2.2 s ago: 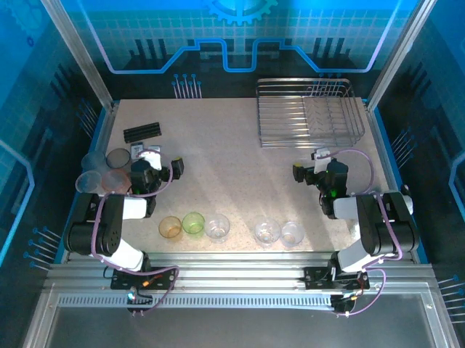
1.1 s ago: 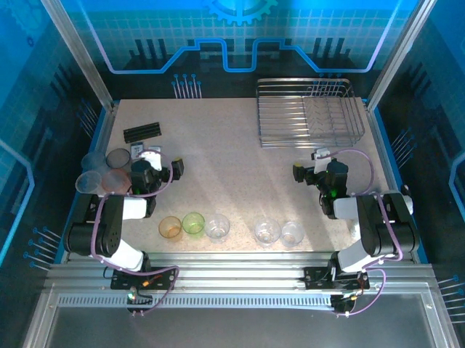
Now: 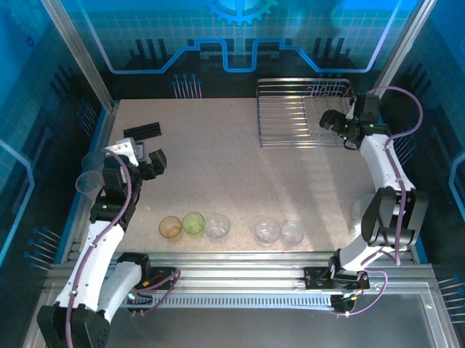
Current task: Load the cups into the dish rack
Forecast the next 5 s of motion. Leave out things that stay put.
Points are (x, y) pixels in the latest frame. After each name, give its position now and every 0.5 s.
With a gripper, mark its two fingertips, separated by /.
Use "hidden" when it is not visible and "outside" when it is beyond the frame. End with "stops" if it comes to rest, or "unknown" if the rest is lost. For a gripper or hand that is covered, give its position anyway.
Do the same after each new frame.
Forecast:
metal wire dish rack: (309, 115) (309, 115) (309, 114) (310, 114) (309, 114) (302, 113) (291, 115) (262, 133) (237, 149) (232, 163) (232, 168)
robot's left gripper: (131, 158)/(157, 151) (141, 168)/(165, 160) (147, 166)/(170, 158) (148, 165)/(171, 157) (149, 165)/(173, 158) (150, 165)/(174, 159) (151, 165)/(174, 159) (147, 166)/(171, 162) (141, 175)/(167, 171) (141, 181)/(167, 176) (143, 182)/(168, 177)
robot's right gripper: (325, 121)/(347, 131) (328, 122)/(349, 131) (335, 119)/(354, 128) (344, 111)/(363, 119) (347, 113)/(364, 119) (351, 119)/(359, 122) (339, 123)/(341, 123) (307, 136)/(308, 136) (290, 157)/(291, 157) (287, 176)/(287, 176) (288, 185)/(290, 185)

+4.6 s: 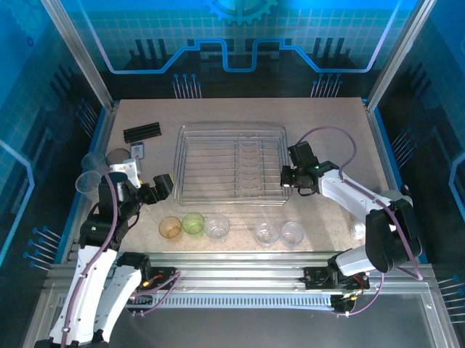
tall gray translucent cup: (124, 166) (124, 166) (124, 166) hidden (124, 166) (124, 166) (124, 166) (124, 166) (124, 166) (127, 164) (138, 141)
robot's left gripper: (142, 182)/(167, 177) (143, 182)/(168, 177) (135, 181)/(162, 176) (120, 164)/(151, 160) (124, 154)/(147, 150) (125, 153)/(144, 149) (125, 156)/(141, 153) (127, 156)/(139, 155) (131, 157)/(137, 157) (137, 155)/(138, 155) (148, 138)/(150, 138)
robot's right gripper: (287, 178)/(288, 178) (288, 189)/(293, 190) (289, 180)/(307, 182) (299, 172)/(317, 173) (304, 170)/(323, 170) (304, 173)/(324, 171) (302, 171)/(321, 169) (301, 171)/(320, 169) (300, 171)/(318, 169) (299, 172)/(317, 169) (298, 172)/(322, 169)

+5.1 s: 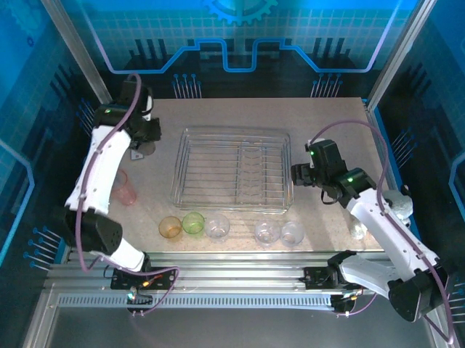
tall gray translucent cup: (141, 136) (190, 125) (218, 120) (227, 120) (228, 120) (226, 121) (228, 123) (227, 127) (222, 135) (217, 143) (223, 145)
robot's left gripper: (148, 135)/(149, 135) (181, 117)/(182, 117) (207, 111)/(207, 111) (212, 114)/(212, 113) (212, 115)/(213, 114) (211, 116)/(211, 115) (210, 115)/(210, 114) (188, 134)/(204, 127) (157, 149)/(183, 144) (156, 158)/(182, 155) (156, 161)/(182, 159)
robot's right gripper: (298, 171)/(322, 168) (285, 141)/(310, 138) (255, 124)/(271, 126) (246, 118)/(255, 121) (239, 116)/(245, 117) (232, 115)/(236, 118) (232, 113)/(237, 115) (237, 112)/(250, 113) (222, 127)/(239, 122) (211, 138)/(227, 129) (214, 144)/(228, 133)

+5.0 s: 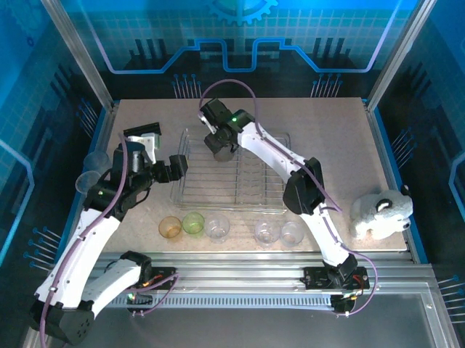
robot's left gripper: (156, 161)/(182, 159) (156, 161)/(182, 159) (155, 164)/(182, 162) (156, 166)/(183, 164) (156, 167)/(183, 165) (151, 168)/(179, 165) (146, 163)/(174, 161) (138, 162)/(168, 159) (119, 171)/(146, 165) (122, 174)/(144, 170) (121, 176)/(137, 173)
robot's right gripper: (214, 144)/(228, 133) (218, 145)/(230, 134) (217, 146)/(229, 134) (217, 146)/(230, 134) (220, 149)/(238, 132) (216, 144)/(236, 128) (215, 134)/(238, 119) (224, 141)/(248, 126) (240, 146)/(265, 134) (244, 147)/(268, 136) (245, 147)/(268, 137)

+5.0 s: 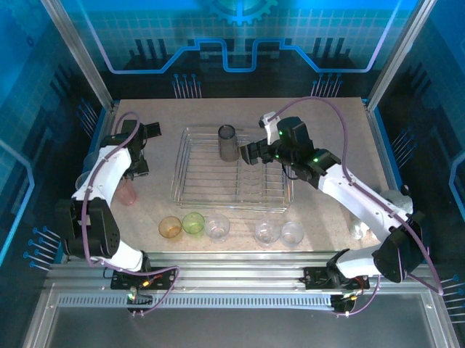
tall pink translucent cup: (120, 187) (123, 180) (127, 174) (134, 164) (155, 145) (177, 126) (185, 116) (187, 121) (186, 124) (194, 128) (192, 140)
robot's left gripper: (121, 176)/(137, 173) (127, 176)/(134, 175) (130, 175)/(132, 174) (134, 156)/(135, 155) (163, 133)/(163, 133) (165, 117)/(165, 117) (165, 114)/(165, 114) (168, 119)/(168, 119) (169, 121)/(169, 121) (171, 143)/(176, 131) (167, 152)/(176, 139)
robot's right gripper: (245, 147)/(268, 137) (245, 147)/(268, 137) (247, 146)/(271, 137) (268, 139)/(293, 133) (277, 124)/(298, 121) (243, 116)/(255, 119) (207, 110)/(220, 112) (191, 111)/(205, 113) (189, 114)/(202, 114) (199, 105)/(211, 102) (190, 125)/(203, 121)

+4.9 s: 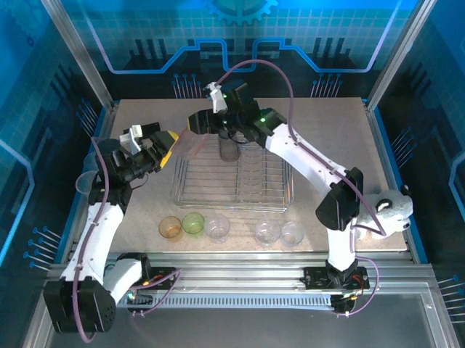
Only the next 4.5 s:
robot's left gripper: (170, 150)/(177, 136) (155, 162)/(171, 152) (146, 169)/(166, 159) (146, 170)/(165, 160) (145, 171)/(165, 161) (145, 171)/(165, 161) (127, 172)/(151, 159) (107, 160)/(137, 148) (98, 160)/(128, 156) (96, 167)/(124, 164)
robot's right gripper: (190, 123)/(203, 120) (183, 130)/(196, 121) (188, 142)/(198, 132) (186, 142)/(195, 131) (182, 141)/(194, 127) (182, 139)/(195, 120) (174, 131)/(190, 110) (185, 125)/(206, 102) (232, 136)/(256, 119) (245, 150)/(268, 136)

